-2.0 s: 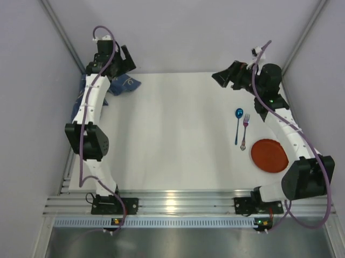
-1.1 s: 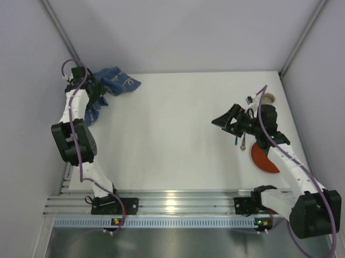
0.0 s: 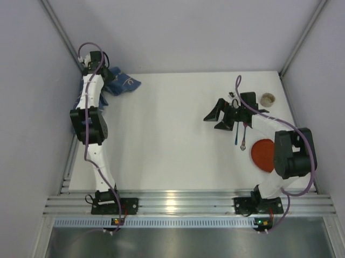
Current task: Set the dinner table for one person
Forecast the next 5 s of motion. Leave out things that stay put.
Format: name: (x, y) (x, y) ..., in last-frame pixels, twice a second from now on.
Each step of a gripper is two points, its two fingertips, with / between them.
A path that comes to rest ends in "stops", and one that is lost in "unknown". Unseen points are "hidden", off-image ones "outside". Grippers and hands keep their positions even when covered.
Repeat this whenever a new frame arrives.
blue cloth placemat: (101, 94) (101, 94) (101, 94) (101, 94) (108, 98) (124, 107) (151, 121) (161, 126) (161, 126) (161, 126) (168, 132)
robot's left gripper: (104, 86)/(110, 81) (100, 94)/(107, 89) (103, 104)/(109, 100) (107, 101)/(107, 101) (135, 98)/(135, 98) (174, 117)/(174, 117) (205, 140)/(205, 140) (216, 137)/(233, 140) (189, 125)/(206, 128) (183, 131)/(198, 136) (188, 139)/(203, 145)
robot's right gripper: (204, 120)/(214, 127) (204, 122)/(213, 129) (204, 123)/(213, 130) (204, 124)/(213, 131) (205, 121)/(215, 128) (213, 122)/(225, 130) (230, 125)/(244, 135) (241, 128)/(254, 139) (240, 128)/(253, 139) (239, 133)/(252, 144) (239, 133)/(252, 145)

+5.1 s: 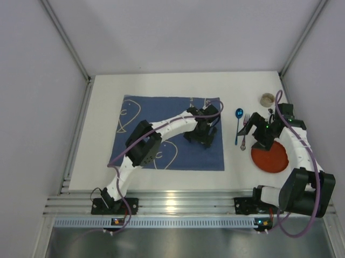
iridescent fork: (245, 132) (245, 132) (245, 132) (245, 132) (245, 132) (245, 132) (244, 132) (223, 124) (219, 124) (219, 120) (180, 121)
robot's left gripper: (191, 141)/(206, 147) (200, 139)/(217, 144) (176, 113)/(189, 113) (161, 130)/(174, 131) (160, 130)/(172, 130) (161, 128)/(174, 128) (167, 124)/(181, 125) (194, 135)/(203, 135) (206, 140)/(212, 141) (216, 141)/(216, 141) (187, 138)/(187, 138)
robot's right gripper: (238, 134)/(252, 146) (240, 135)/(253, 146) (244, 122)/(260, 131) (247, 126)/(253, 129) (241, 131)/(245, 133) (245, 130)/(245, 130) (244, 130)/(244, 130) (223, 122)/(223, 122) (220, 123)/(220, 123) (219, 119)/(219, 119) (213, 113)/(230, 122)

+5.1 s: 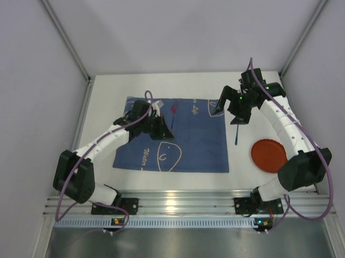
iridescent fork: (172, 121) (148, 130) (145, 135) (144, 136) (144, 136) (144, 136) (142, 136) stops
robot's left gripper: (175, 138)/(175, 138) (146, 145)/(146, 145) (146, 146)/(146, 146) (139, 150)/(141, 149) (137, 144)/(139, 144) (149, 129)/(149, 129) (147, 129)/(147, 129) (137, 130)/(137, 130) (142, 122)/(142, 122) (134, 130)/(141, 128) (132, 133)/(139, 130)
robot's right gripper: (214, 114)/(230, 122) (213, 116)/(229, 125) (214, 120)/(230, 129) (215, 120)/(232, 128) (220, 120)/(237, 128) (221, 121)/(237, 129) (222, 124)/(239, 132) (223, 124)/(240, 132) (229, 123)/(246, 129) (233, 119)/(241, 122) (240, 121)/(240, 121)

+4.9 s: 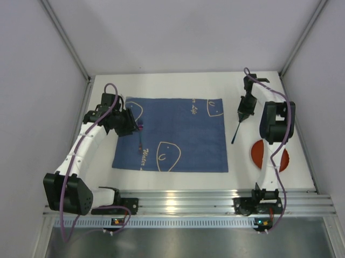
blue spoon: (238, 126) (238, 125) (201, 126) (201, 134) (204, 136) stops
red plate: (270, 156) (270, 156) (270, 156) (270, 156) (270, 156) (270, 156) (270, 156) (270, 156) (254, 140) (212, 112) (182, 130)
robot's left gripper: (133, 133)/(139, 130) (133, 133)/(140, 131) (131, 136)/(142, 132) (125, 139)/(140, 133) (124, 142)/(139, 136) (126, 142)/(141, 136) (129, 148)/(143, 142) (127, 147)/(141, 141) (126, 145)/(141, 139) (125, 138)/(140, 132) (119, 141)/(135, 135)
robot's right gripper: (240, 121)/(240, 121) (240, 120)/(240, 120) (202, 117)/(202, 117) (201, 127)/(201, 127) (202, 130)/(205, 130) (211, 113)/(225, 115) (247, 137)/(262, 141) (249, 145)/(255, 146) (253, 148)/(253, 148) (193, 104)/(193, 104) (168, 130)/(168, 130)

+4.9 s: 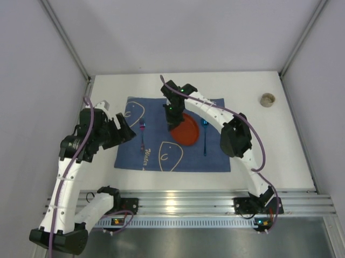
red plate: (184, 129) (173, 132) stops
small beige cup: (267, 100) (267, 100) (267, 100) (267, 100) (267, 100) (267, 100) (264, 100) (248, 90) (213, 89) (208, 103) (209, 108)
robot's left gripper: (120, 140)/(135, 134) (118, 142)/(134, 136) (118, 141)/(133, 134) (122, 139)/(137, 133) (124, 137)/(139, 131) (125, 133)/(140, 127) (124, 129)/(139, 123) (125, 128)/(140, 123) (126, 127)/(141, 121) (124, 128)/(138, 121) (124, 130)/(138, 123)
robot's right gripper: (169, 130)/(169, 130) (157, 134)/(157, 134) (150, 137)/(160, 137) (203, 88)/(213, 93) (260, 88)/(268, 96) (270, 96)/(276, 105) (270, 106)/(270, 107) (259, 100)/(259, 100) (209, 92)/(209, 93) (213, 107)/(213, 107) (207, 110)/(217, 113)

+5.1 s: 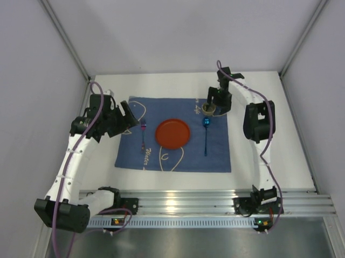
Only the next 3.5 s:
robot's left gripper: (124, 130)/(139, 123) (126, 131)/(141, 124) (122, 150)/(137, 144) (128, 147)/(143, 142) (127, 146)/(144, 141) (118, 137)/(135, 136) (114, 126)/(130, 124) (116, 126)/(132, 125)
robot's right gripper: (207, 110)/(219, 113) (214, 92)/(232, 92) (213, 145)/(228, 142) (214, 151)/(229, 150) (221, 163)/(235, 158) (241, 168)/(256, 164) (230, 160)/(247, 159) (217, 154)/(233, 153)

